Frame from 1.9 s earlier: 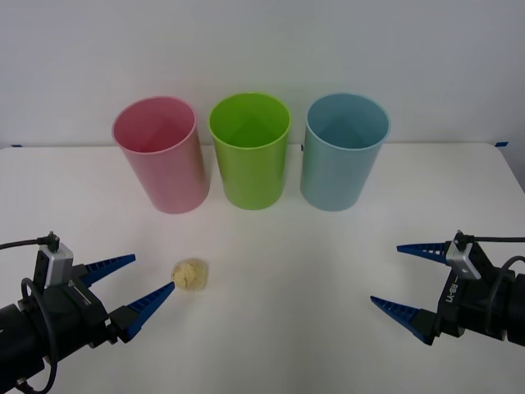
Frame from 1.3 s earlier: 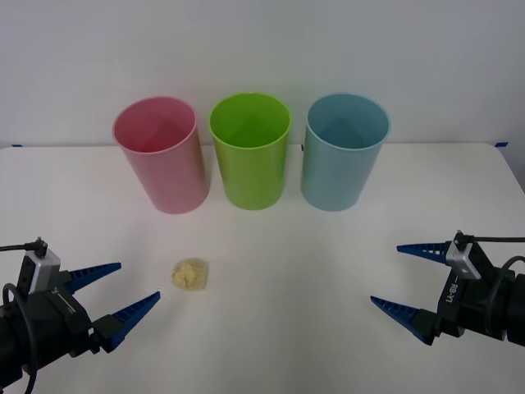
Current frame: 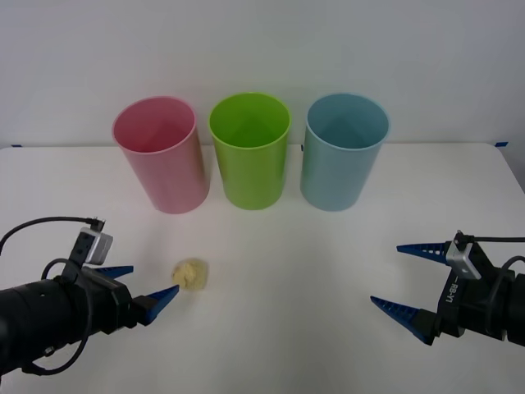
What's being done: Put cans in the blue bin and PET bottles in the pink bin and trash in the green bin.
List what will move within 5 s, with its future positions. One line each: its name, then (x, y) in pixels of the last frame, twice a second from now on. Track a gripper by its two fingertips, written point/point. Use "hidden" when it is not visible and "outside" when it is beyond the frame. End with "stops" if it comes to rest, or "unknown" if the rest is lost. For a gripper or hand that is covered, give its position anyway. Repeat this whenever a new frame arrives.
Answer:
crumpled yellow wrapper: (189, 274) (189, 274) (189, 274) (189, 274) (189, 274) (189, 274) (189, 274) (191, 274) (194, 274) (197, 273) (201, 269)
robot's left gripper: (176, 289)/(134, 270) (167, 296)/(125, 273) (180, 294)/(140, 273) (199, 288)/(160, 268) (201, 292)/(163, 272) (209, 286)/(170, 267) (213, 286)/(174, 267) (217, 285)/(178, 266) (215, 283)/(185, 268) (203, 276)/(201, 275) (205, 276)/(203, 274)

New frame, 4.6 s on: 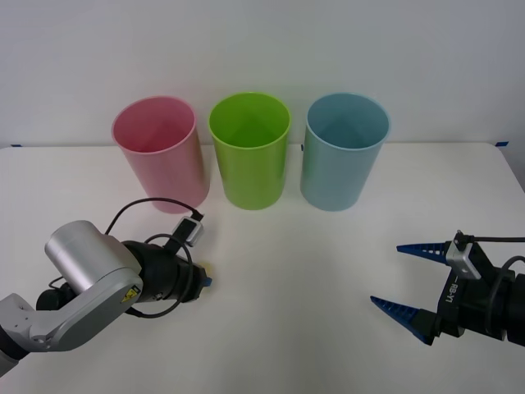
crumpled yellow wrapper: (198, 273) (202, 268) (202, 254) (196, 228) (189, 203) (181, 156) (186, 110) (197, 92) (209, 89) (221, 86) (233, 86)
robot's left gripper: (204, 277)/(201, 275) (208, 272)/(205, 271) (209, 263)/(207, 261) (211, 243)/(209, 241) (203, 203)/(200, 201) (197, 154)/(194, 152) (195, 96)/(193, 95) (212, 73)/(210, 72) (231, 75)/(228, 75) (233, 83)/(231, 83) (243, 86)/(241, 86)

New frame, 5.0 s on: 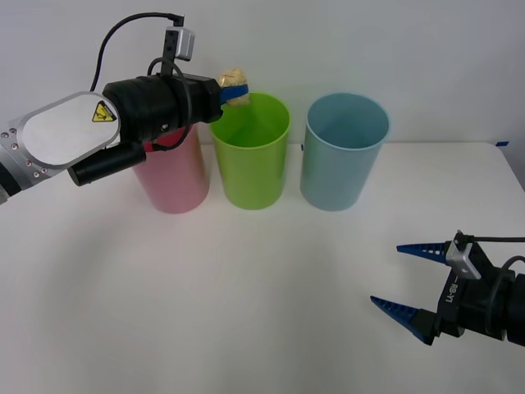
crumpled yellow wrapper: (233, 86) (238, 91) (235, 98) hidden hidden hidden hidden hidden hidden hidden hidden
robot's left gripper: (243, 86)/(241, 86) (249, 90)/(246, 89) (244, 98)/(242, 98) (256, 102)/(239, 98) (269, 100)/(231, 91) (270, 81)/(231, 71) (231, 64)/(194, 58) (161, 114)/(124, 95) (132, 211)/(97, 190) (135, 273)/(101, 251) (148, 332)/(116, 302)

